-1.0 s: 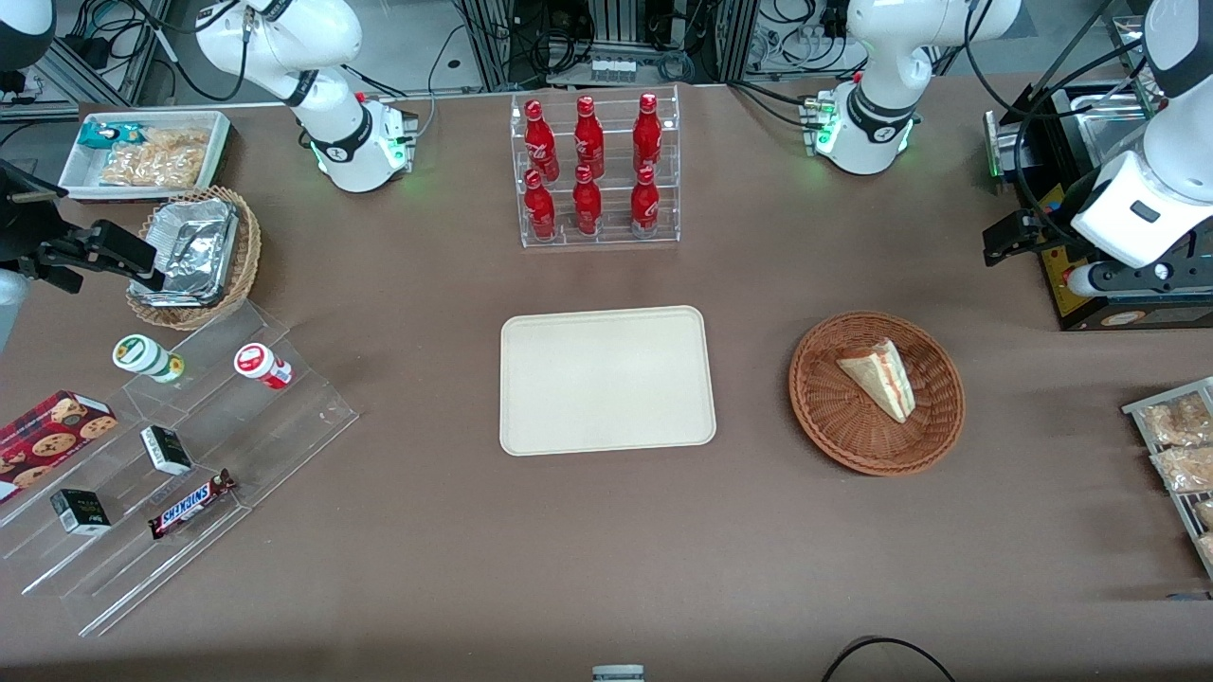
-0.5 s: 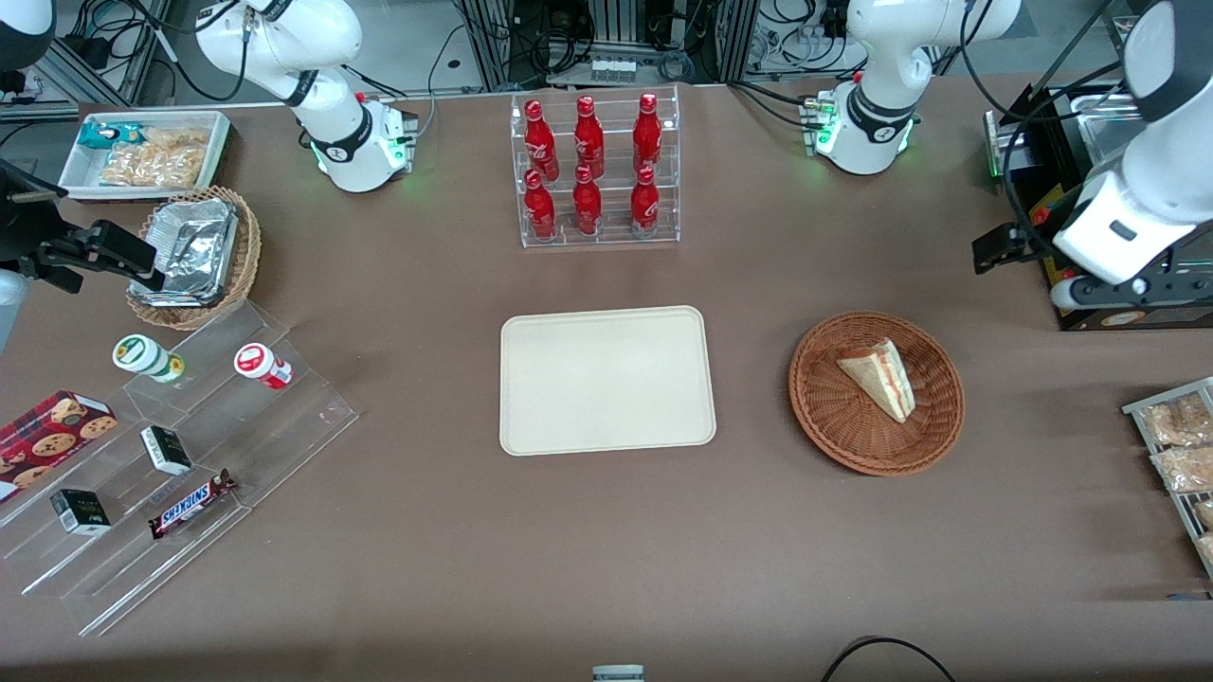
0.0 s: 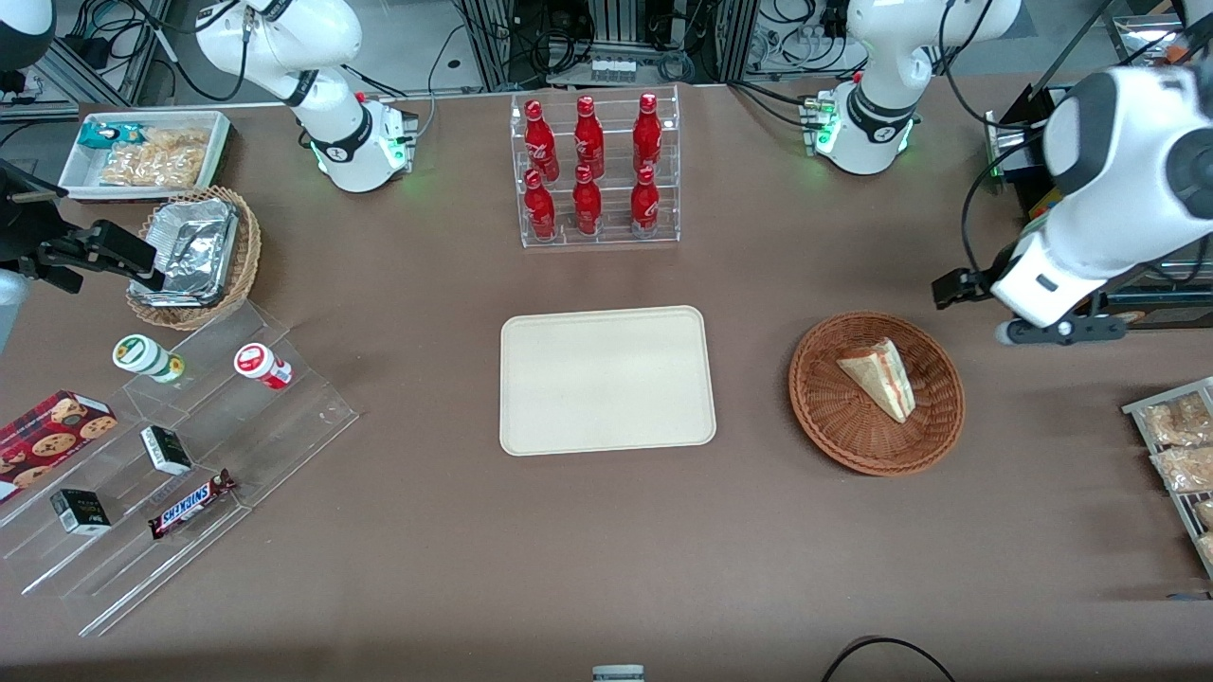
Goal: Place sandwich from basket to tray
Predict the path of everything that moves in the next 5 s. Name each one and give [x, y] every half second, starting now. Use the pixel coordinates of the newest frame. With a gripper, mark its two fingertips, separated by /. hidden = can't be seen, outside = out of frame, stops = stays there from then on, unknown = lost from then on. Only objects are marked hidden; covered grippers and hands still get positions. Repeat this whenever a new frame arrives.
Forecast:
wrapped triangular sandwich: [879, 379] [879, 379] [879, 379] [879, 379] [879, 379] [879, 379] [859, 378] [826, 375] [749, 379] [670, 381] [624, 374]
gripper: [940, 304]/[1004, 301] [904, 329]/[960, 324] [881, 349]/[927, 327] [872, 369]/[904, 333] [864, 378]/[893, 342] [863, 374]/[883, 352] [879, 353]/[887, 348] [822, 341]/[831, 339] [739, 354]/[747, 352] [666, 354]/[674, 353] [614, 351]/[622, 350]

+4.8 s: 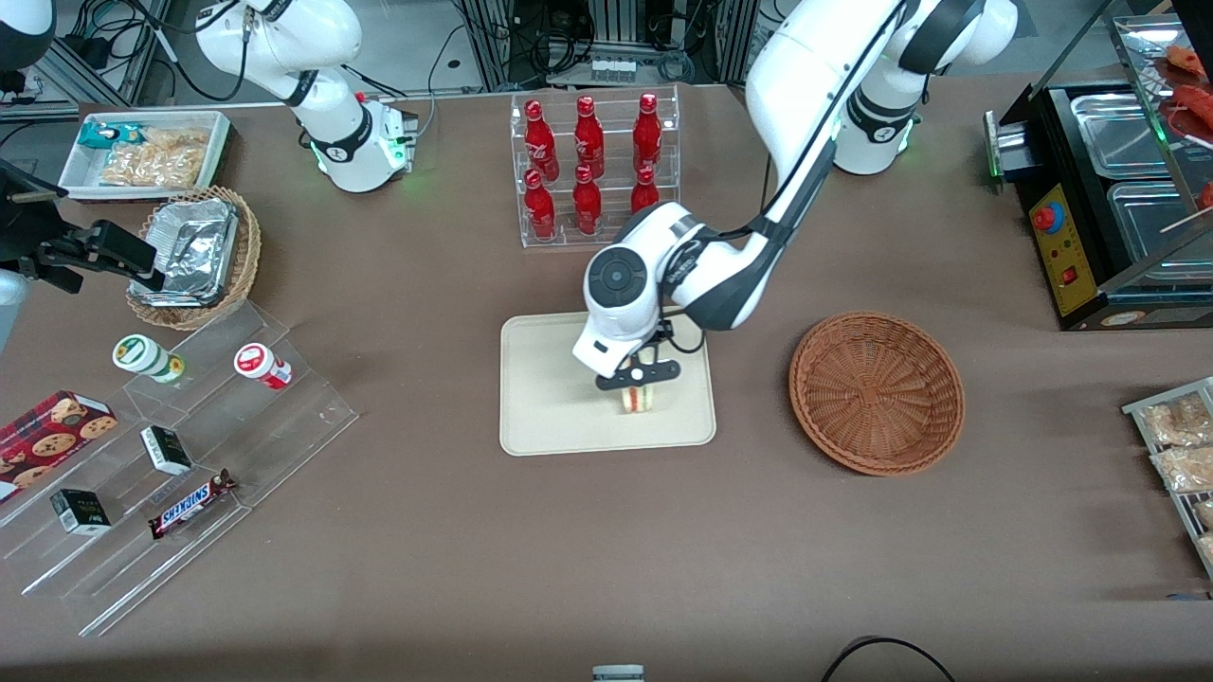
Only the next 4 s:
wrapped triangular sandwich: [635, 375] [609, 373] stops
gripper: [632, 349]/[640, 348] [601, 350]/[608, 349] [593, 352]/[608, 349] [578, 360]/[626, 351] [638, 360]/[692, 345] [707, 364]/[762, 348] [795, 356]/[855, 344] [873, 324]/[937, 317] [917, 288]/[984, 287]

